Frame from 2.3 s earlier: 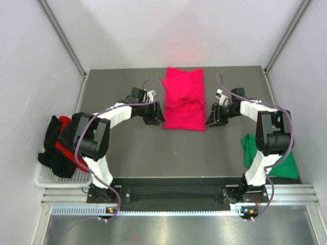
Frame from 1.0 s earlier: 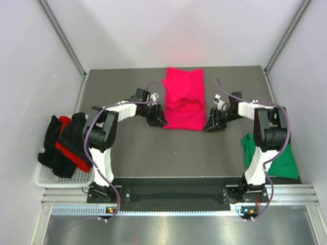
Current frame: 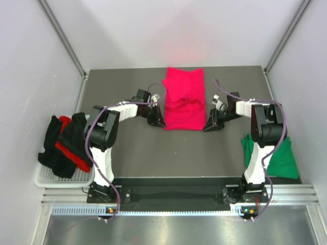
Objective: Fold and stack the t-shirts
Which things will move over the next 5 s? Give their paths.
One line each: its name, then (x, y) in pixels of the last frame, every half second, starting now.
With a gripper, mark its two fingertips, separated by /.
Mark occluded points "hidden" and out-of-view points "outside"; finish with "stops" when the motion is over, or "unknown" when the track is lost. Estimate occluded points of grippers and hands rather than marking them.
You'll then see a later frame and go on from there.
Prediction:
pink-red t-shirt: (185, 100) (185, 97) (186, 96) (187, 98) (188, 97) (186, 94) (184, 93) (184, 93) (184, 93) (184, 93) (191, 100)
robot's left gripper: (166, 126)/(166, 126) (166, 123)/(166, 123) (167, 107)/(167, 107) (167, 108)/(167, 108) (169, 90)/(169, 90) (166, 82)/(166, 82) (155, 75)/(166, 77) (157, 81)/(166, 81) (160, 87)/(168, 86) (158, 90)/(166, 88) (144, 89)/(154, 88)
robot's right gripper: (203, 130)/(204, 131) (207, 126)/(207, 126) (212, 117)/(212, 117) (212, 113)/(212, 113) (209, 88)/(209, 88) (206, 79)/(206, 79) (204, 77)/(208, 78) (203, 83)/(207, 85) (199, 87)/(203, 90) (194, 91)/(195, 91) (202, 94)/(202, 94)

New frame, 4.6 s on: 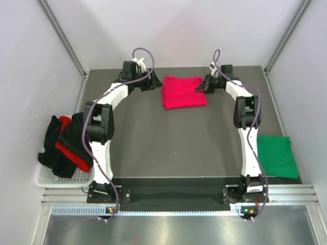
pink-red t-shirt: (184, 93) (194, 103) (212, 138) (236, 151) (250, 154) (259, 152) (262, 152) (264, 153) (266, 154) stops
robot's left gripper: (155, 88)/(163, 86) (141, 88)/(151, 88) (134, 89)/(145, 90) (132, 88)/(143, 89) (132, 88)/(143, 89) (132, 90)/(143, 91) (131, 89)/(143, 90) (130, 91)/(142, 92) (129, 91)/(141, 92) (128, 92)/(139, 93) (121, 94)/(137, 97)
robot's right gripper: (195, 92)/(195, 92) (206, 99)/(206, 99) (225, 130)/(225, 130) (246, 141)/(246, 141) (258, 146)/(258, 146) (267, 144)/(267, 144) (277, 144)/(277, 144) (282, 146)/(282, 146) (288, 150)/(288, 150) (284, 149)/(304, 153) (268, 127)/(288, 126)

